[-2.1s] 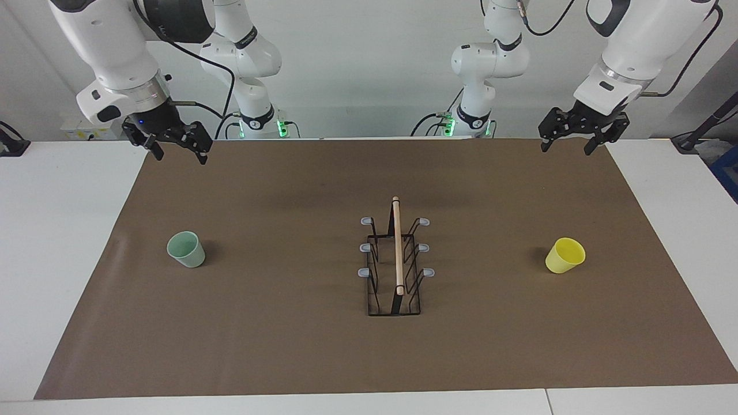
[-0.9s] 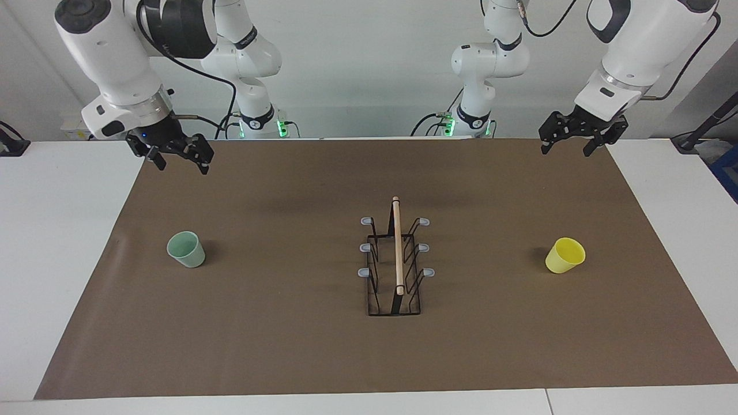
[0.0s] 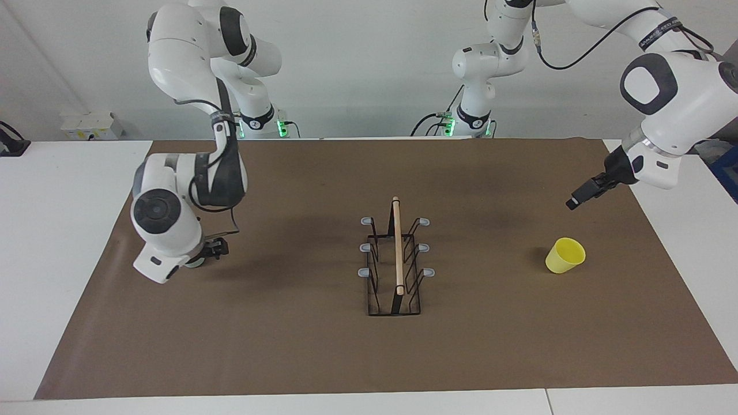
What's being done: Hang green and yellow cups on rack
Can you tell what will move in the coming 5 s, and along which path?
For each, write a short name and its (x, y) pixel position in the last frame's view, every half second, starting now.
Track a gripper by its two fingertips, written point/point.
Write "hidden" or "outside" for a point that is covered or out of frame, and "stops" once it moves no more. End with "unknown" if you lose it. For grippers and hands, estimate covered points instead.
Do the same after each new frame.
green cup: hidden (186, 249) (186, 249) (187, 249) (187, 247) (185, 246) (195, 244) (220, 241) (250, 237) (278, 221) (300, 207)
yellow cup: (565, 255) (565, 255) (565, 255) (565, 255) (565, 255) (563, 255) (558, 254) (551, 251) (536, 237) (504, 212) (479, 201)
robot's left gripper: (572, 207)/(594, 195) (600, 251)/(596, 225) (625, 277)/(606, 247) (611, 282)/(591, 254) (592, 276)/(576, 248) (576, 272)/(558, 245) (563, 274)/(547, 252) (551, 275)/(540, 257) (545, 261)/(538, 242) (504, 231)/(510, 215) (481, 219)/(494, 204)
robot's right gripper: (178, 264)/(216, 256) (187, 274)/(211, 249) (189, 264)/(202, 236) (192, 263)/(202, 234) (182, 265)/(189, 236) (181, 262)/(185, 242) (180, 264)/(188, 244) (219, 259)/(233, 240) (241, 247)/(260, 229) (270, 235)/(290, 213) (299, 230)/(318, 204)

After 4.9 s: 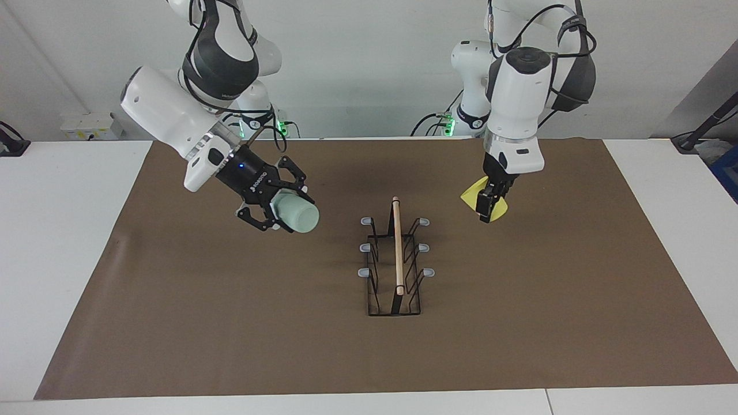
green cup: (295, 211) (311, 197) (327, 195) (341, 199) (351, 204) (355, 203) (358, 206) (363, 212) (366, 219) (370, 228) (368, 232)
yellow cup: (484, 199) (467, 206) (460, 214) (446, 216) (432, 218) (421, 227) stops
robot's left gripper: (486, 220)/(498, 205) (468, 222)/(483, 209) (465, 230)/(479, 217) (453, 230)/(468, 218) (437, 231)/(451, 219) (428, 228)/(449, 212) (441, 219)/(464, 202) (467, 231)/(492, 213) (497, 245)/(527, 228) (534, 253)/(565, 237) (547, 254)/(578, 238)
robot's right gripper: (292, 231)/(311, 205) (312, 216)/(329, 190) (327, 210)/(343, 186) (342, 219)/(358, 195) (350, 220)/(366, 196) (357, 218)/(372, 195) (358, 222)/(372, 199) (365, 224)/(379, 202) (366, 232)/(380, 211) (360, 238)/(379, 208) (341, 238)/(364, 211)

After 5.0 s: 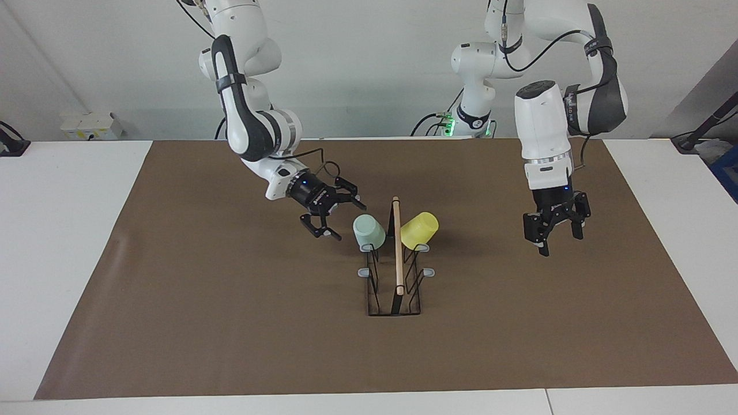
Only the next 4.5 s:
robot's left gripper: (547, 254)/(578, 238) (549, 252)/(581, 238) (548, 244)/(582, 233) (541, 221)/(577, 217) (544, 198)/(581, 196) (545, 172)/(584, 171) (542, 154)/(582, 155) (541, 149)/(581, 150) (547, 149)/(586, 150) (549, 149)/(588, 150)
robot's right gripper: (342, 238)/(365, 211) (285, 254)/(306, 231) (245, 262)/(261, 238) (222, 265)/(245, 238) (198, 261)/(232, 241) (175, 221)/(217, 213) (153, 169)/(196, 170) (143, 155)/(184, 157) (151, 152)/(193, 154) (151, 152)/(194, 153)

